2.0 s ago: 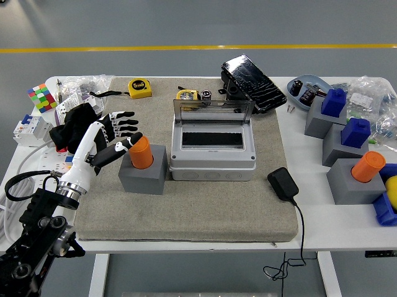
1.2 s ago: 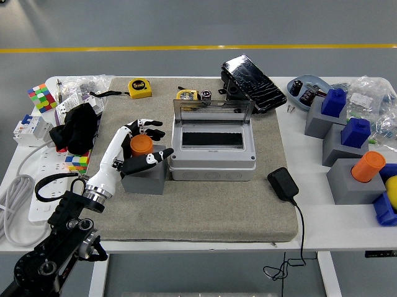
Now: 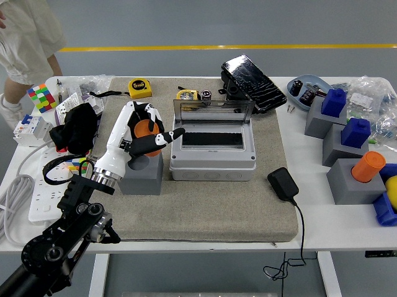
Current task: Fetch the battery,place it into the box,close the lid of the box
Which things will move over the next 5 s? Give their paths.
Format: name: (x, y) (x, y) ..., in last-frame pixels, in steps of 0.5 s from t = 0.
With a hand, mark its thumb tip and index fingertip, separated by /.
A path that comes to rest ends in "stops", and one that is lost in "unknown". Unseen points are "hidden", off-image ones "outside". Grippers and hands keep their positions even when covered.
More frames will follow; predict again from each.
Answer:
orange cylindrical battery: (148, 137) (211, 138) (208, 135) (206, 138) (198, 140) (193, 140) (196, 140) (206, 141) (225, 144) stops
white and black robot hand: (184, 130)/(163, 131) (248, 158)/(234, 123) (236, 158)/(231, 124) (243, 157)/(240, 127) (257, 148)/(253, 118) (249, 135)/(240, 104) (208, 142)/(197, 120) (216, 158)/(205, 138) (261, 160)/(253, 137) (246, 119)/(241, 90) (249, 138)/(239, 108)
human hand on the left: (5, 18)/(5, 27) (43, 43)/(40, 52) (177, 23)/(172, 28) (138, 34)/(134, 40) (122, 43)/(118, 50) (110, 56)/(108, 63) (124, 59)/(122, 65) (132, 54)/(129, 59) (127, 55)/(124, 60) stops
human hand on the right: outside outside outside (256, 22)/(262, 26) (255, 29)/(259, 32) (224, 50)/(229, 58) (199, 84)/(207, 99) (201, 100)/(208, 114) stops

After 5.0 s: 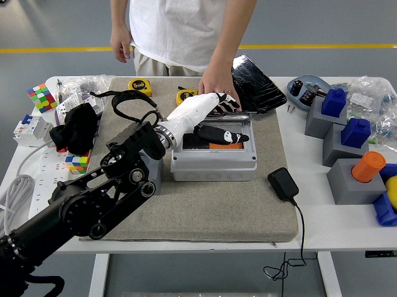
tinted transparent box lid: (214, 119) (214, 135) stops
white and black robot hand: (249, 138)/(239, 108) (257, 172)/(250, 140) (225, 91)/(216, 61) (108, 69)/(107, 58) (65, 70)/(66, 61) (62, 69)/(63, 60) (68, 68)/(67, 59) (72, 67)/(71, 57) (74, 66)/(72, 56) (75, 65)/(74, 55) (76, 62)/(74, 52)
human hand on the left: (128, 58)/(125, 62) (130, 53)/(127, 58) outside (22, 6)/(18, 11) outside outside outside outside outside outside outside
human hand on the right: (200, 100)/(207, 115) (198, 103)/(204, 117) (141, 67)/(146, 74) (16, 27)/(19, 32) outside outside outside outside outside outside outside

